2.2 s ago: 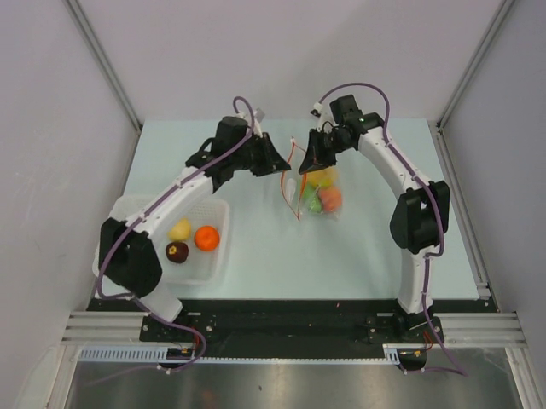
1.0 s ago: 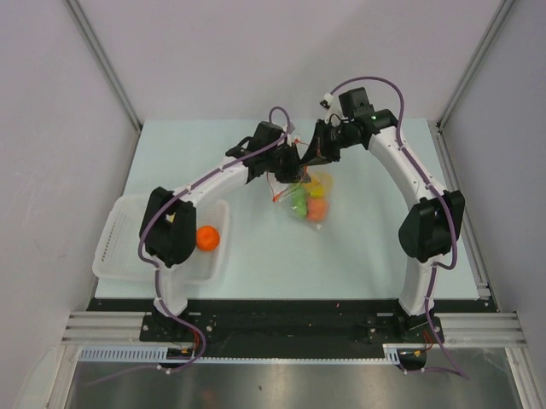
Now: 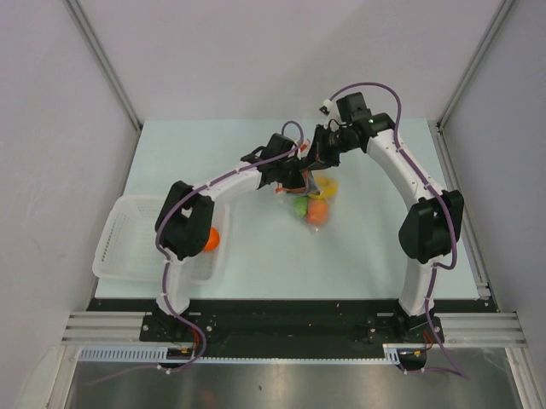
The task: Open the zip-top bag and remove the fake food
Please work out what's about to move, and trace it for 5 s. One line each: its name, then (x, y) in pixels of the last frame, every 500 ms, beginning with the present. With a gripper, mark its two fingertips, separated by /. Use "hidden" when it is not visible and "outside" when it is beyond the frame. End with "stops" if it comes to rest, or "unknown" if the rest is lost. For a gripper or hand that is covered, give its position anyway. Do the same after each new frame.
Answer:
clear zip-top bag with orange zipper: (308, 193) (308, 192) (307, 182) (302, 179) (305, 181) (312, 182) (304, 181) (303, 180) (304, 180) (300, 179) (302, 176)
yellow banana: (324, 188) (321, 188) (316, 177) (312, 167) (309, 165) (310, 172) (319, 191) (211, 191) hidden (155, 238) (151, 242)
green vegetable: (301, 205) (301, 205) (298, 190) (293, 189) (298, 183) (291, 183) (285, 175) (283, 177) (282, 180) (281, 180) (293, 181)
pink-orange peach: (317, 212) (317, 211) (312, 204) (306, 202) (313, 195) (307, 196) (291, 205) (288, 204) (288, 203) (286, 203) (300, 201)
yellow lemon: (325, 186) (324, 185) (317, 179) (311, 181) (310, 175) (297, 169) (302, 179) (300, 181) (298, 181) (296, 180) (309, 177)
robot's left gripper: (311, 196)/(319, 194) (316, 195)/(316, 195) (310, 179)/(310, 179) (307, 173)/(307, 173) (311, 165)/(311, 165) (288, 185)/(288, 185) (292, 210)/(292, 210) (209, 181)/(209, 181) (161, 229)/(161, 229) (160, 229)/(181, 210) (268, 152)/(275, 150)
robot's right gripper: (300, 170)/(300, 170) (306, 172)/(306, 172) (327, 179)/(327, 179) (321, 168)/(321, 168) (312, 177)/(312, 177) (328, 171)/(328, 171) (326, 166)/(326, 166) (330, 166)/(330, 166) (328, 167)/(328, 167) (323, 168)/(323, 168) (314, 157)/(314, 157)

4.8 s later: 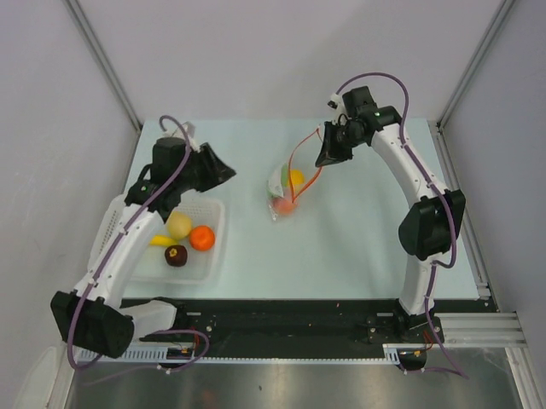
clear zip-top bag with orange zipper: (294, 177) (315, 173) (309, 182) (308, 186) (309, 189) (310, 192) (312, 192) (313, 190) (310, 186) (305, 188) (304, 192)
green vegetable: (280, 181) (317, 182) (310, 191) (308, 194) (309, 195) (309, 197) (307, 196) (311, 186) (313, 176) (315, 173) (316, 172)
pink-orange peach: (284, 204) (330, 197) (323, 204) (321, 206) (321, 208) (321, 208) (321, 208) (322, 209) (315, 211) (308, 213) (305, 215)
yellow lemon: (294, 180) (336, 171) (327, 180) (326, 183) (328, 186) (330, 187) (332, 188) (333, 189) (324, 189) (316, 190) (309, 192)
robot's left gripper: (224, 176)/(234, 172) (298, 149)/(300, 149) (306, 179)/(306, 179) (306, 182)/(306, 182) (307, 190)/(308, 190) (299, 199)/(312, 198) (303, 205)/(310, 205) (309, 194)/(315, 194) (308, 183)/(315, 180) (306, 186)/(314, 185) (302, 189)/(309, 191)
robot's right gripper: (318, 165)/(318, 165) (314, 156)/(314, 156) (308, 164)/(308, 164) (302, 167)/(302, 167) (306, 165)/(306, 165) (308, 170)/(308, 170) (310, 181)/(310, 181) (315, 187)/(315, 187) (320, 189)/(320, 189) (335, 176)/(335, 176) (329, 171)/(329, 171)

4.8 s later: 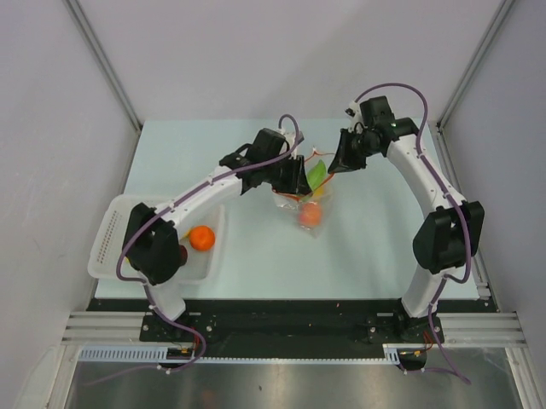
green vegetable: (316, 176) (317, 166) (288, 143) (209, 164) (164, 225) (156, 226) (154, 225) hidden hidden (153, 225) (153, 225)
yellow lemon: (317, 192) (303, 192) (301, 192) (300, 192) (301, 192) (301, 191) (308, 185) (305, 189) (304, 191) (305, 193) (309, 193)
robot's left gripper: (303, 193)/(310, 193) (307, 181)/(313, 184) (299, 146)/(305, 145) (196, 185)/(204, 180) (157, 232)/(163, 225) (156, 225)/(172, 205) (274, 153)/(278, 151) (301, 168)/(301, 168) (299, 177)/(299, 177) (298, 173)/(298, 173) (295, 189)/(295, 189)
robot's right gripper: (330, 171)/(330, 171) (329, 172)/(329, 172) (329, 174)/(329, 174) (330, 174)/(330, 174) (330, 178)/(330, 178) (324, 178)/(324, 178) (310, 168)/(310, 168) (304, 168)/(304, 168) (301, 169)/(301, 169) stops

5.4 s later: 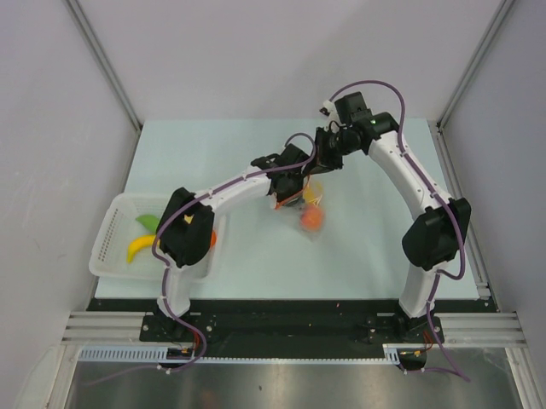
clear zip-top bag with orange zipper: (303, 197) (309, 198) (311, 200) (312, 200) (310, 197) (313, 194) (315, 192) (314, 192) (311, 193) (309, 193) (305, 194)
pink-orange peach: (311, 218) (316, 218) (318, 220) (317, 218) (314, 196) (314, 183) (279, 156) (206, 209) (189, 247) (195, 258) (197, 262)
robot's left gripper: (299, 207)/(300, 207) (309, 205)/(322, 205) (311, 214)/(328, 215) (316, 214)/(325, 215) (304, 194)/(318, 197) (306, 181)/(320, 187) (297, 154)/(310, 160) (169, 216)/(185, 207) (184, 258)/(199, 249) (196, 225)/(216, 215) (305, 172)/(305, 172)
robot's right gripper: (305, 173)/(305, 173) (321, 175)/(321, 175) (327, 179)/(327, 179) (329, 184)/(329, 184) (331, 184)/(331, 184) (334, 178)/(334, 178) (332, 178)/(332, 178) (327, 181)/(327, 181) (322, 184)/(322, 184) (317, 186)/(317, 186) (310, 182)/(310, 182)

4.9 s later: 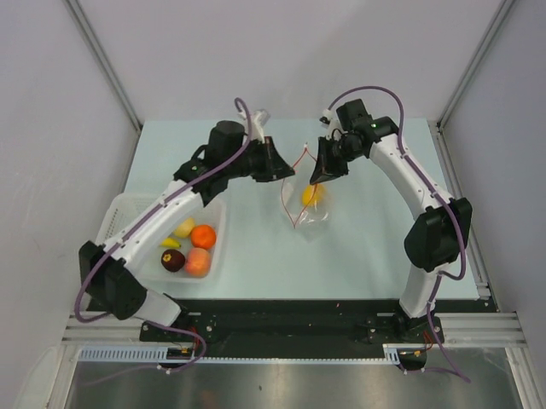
clear zip-top bag with orange zipper: (305, 193) (303, 196) (308, 199) (307, 201) (311, 203) (312, 204) (298, 204) (288, 202) (290, 201) stops
yellow lemon: (312, 195) (308, 200) (317, 201) (321, 201) (324, 200) (326, 202) (306, 203) (290, 203) (293, 201) (297, 202) (298, 203)
robot's left gripper: (292, 172)/(293, 172) (309, 178)/(309, 178) (311, 184)/(311, 184) (302, 185)/(302, 185) (309, 187)/(309, 187) (314, 197)/(314, 197) (297, 187)/(297, 187) (293, 197)/(304, 197) (292, 193)/(296, 194) (288, 194)/(306, 197) (294, 192)/(310, 195)
robot's right gripper: (311, 183)/(311, 183) (311, 179)/(311, 179) (306, 179)/(306, 179) (303, 180)/(303, 180) (309, 183)/(309, 183) (317, 182)/(317, 182) (294, 176)/(294, 176) (306, 189)/(306, 189) (308, 187)/(308, 187) (309, 187)/(309, 187) (313, 190)/(313, 190)

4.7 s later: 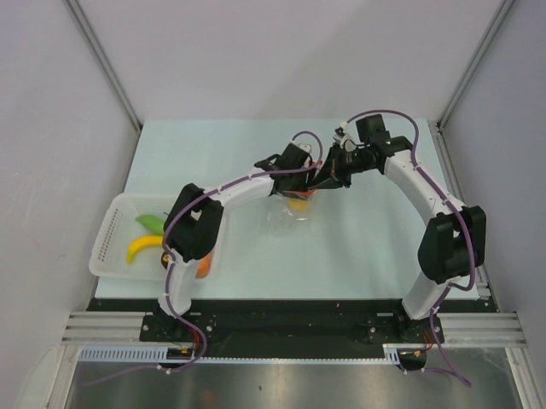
clear zip-top bag with orange zipper: (293, 201) (292, 200) (292, 195) (297, 198) (296, 198) (298, 194) (302, 190) (295, 189) (290, 187) (287, 193) (293, 179)
yellow lemon: (299, 203) (298, 203) (300, 198) (308, 196) (308, 194) (311, 191) (313, 187) (305, 188) (299, 193) (303, 191) (309, 174)
robot's left gripper: (291, 194)/(309, 197) (294, 192)/(309, 194) (297, 187)/(297, 187) (291, 197)/(304, 200) (294, 194)/(315, 197) (300, 187)/(320, 188) (309, 188)/(324, 187) (297, 190)/(313, 190) (290, 193)/(305, 197) (292, 189)/(307, 196) (299, 173)/(316, 175)
robot's right gripper: (310, 187)/(310, 187) (315, 191)/(315, 191) (320, 184)/(320, 184) (320, 185)/(320, 185) (320, 186)/(320, 186) (319, 188)/(319, 188) (321, 190)/(321, 190) (321, 190)/(321, 190) (322, 184)/(322, 184) (319, 181)/(319, 181) (320, 185)/(320, 185)

